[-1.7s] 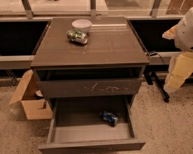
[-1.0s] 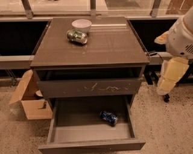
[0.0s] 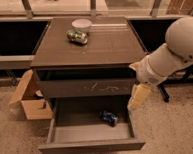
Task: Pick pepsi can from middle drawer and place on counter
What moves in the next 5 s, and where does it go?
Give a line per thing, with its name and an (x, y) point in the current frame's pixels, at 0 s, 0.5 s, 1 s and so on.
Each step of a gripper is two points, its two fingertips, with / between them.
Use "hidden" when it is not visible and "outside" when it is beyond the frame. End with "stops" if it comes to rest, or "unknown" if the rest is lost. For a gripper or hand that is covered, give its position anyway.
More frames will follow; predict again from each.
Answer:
robot gripper: (129, 66)/(130, 109) (127, 70)/(127, 111) (123, 76)/(123, 116) (118, 84)/(121, 123) (115, 95)/(119, 132) (114, 100)/(117, 136) (113, 106)/(116, 140) (112, 109)/(115, 141) (113, 108)/(115, 137) (114, 107)/(114, 133) (112, 105)/(112, 129)

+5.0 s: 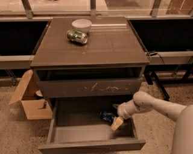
blue pepsi can: (109, 118) (109, 118) (109, 118) (108, 117) (108, 117) (106, 117) (104, 116) (102, 113) (101, 110) (102, 105) (106, 93)
robot gripper: (112, 105)/(112, 129) (111, 105)/(110, 128) (110, 106)/(108, 126) (108, 108)/(106, 124) (106, 110)/(104, 122) (103, 110)/(103, 122) (100, 109)/(102, 121) (98, 106)/(101, 119) (96, 103)/(101, 117) (96, 97)/(102, 113) (100, 86)/(107, 102)

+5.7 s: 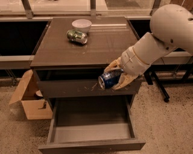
blue pepsi can: (112, 79) (115, 66) (117, 54) (117, 42) (118, 37) (118, 37) (117, 38) (117, 40) (118, 41) (119, 41) (118, 43)
robot gripper: (104, 71)/(113, 89) (108, 57)/(115, 75) (109, 46)/(116, 63) (112, 33)/(116, 50) (113, 28)/(116, 45) (114, 27)/(115, 44) (115, 28)/(113, 43) (117, 30)/(112, 43) (118, 32)/(112, 43) (119, 33)/(113, 44) (122, 31)/(112, 49)

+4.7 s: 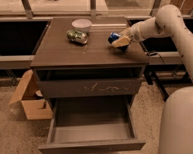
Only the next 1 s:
robot gripper: (119, 33)/(112, 45) (124, 29)/(113, 48) (130, 23)/(115, 48)

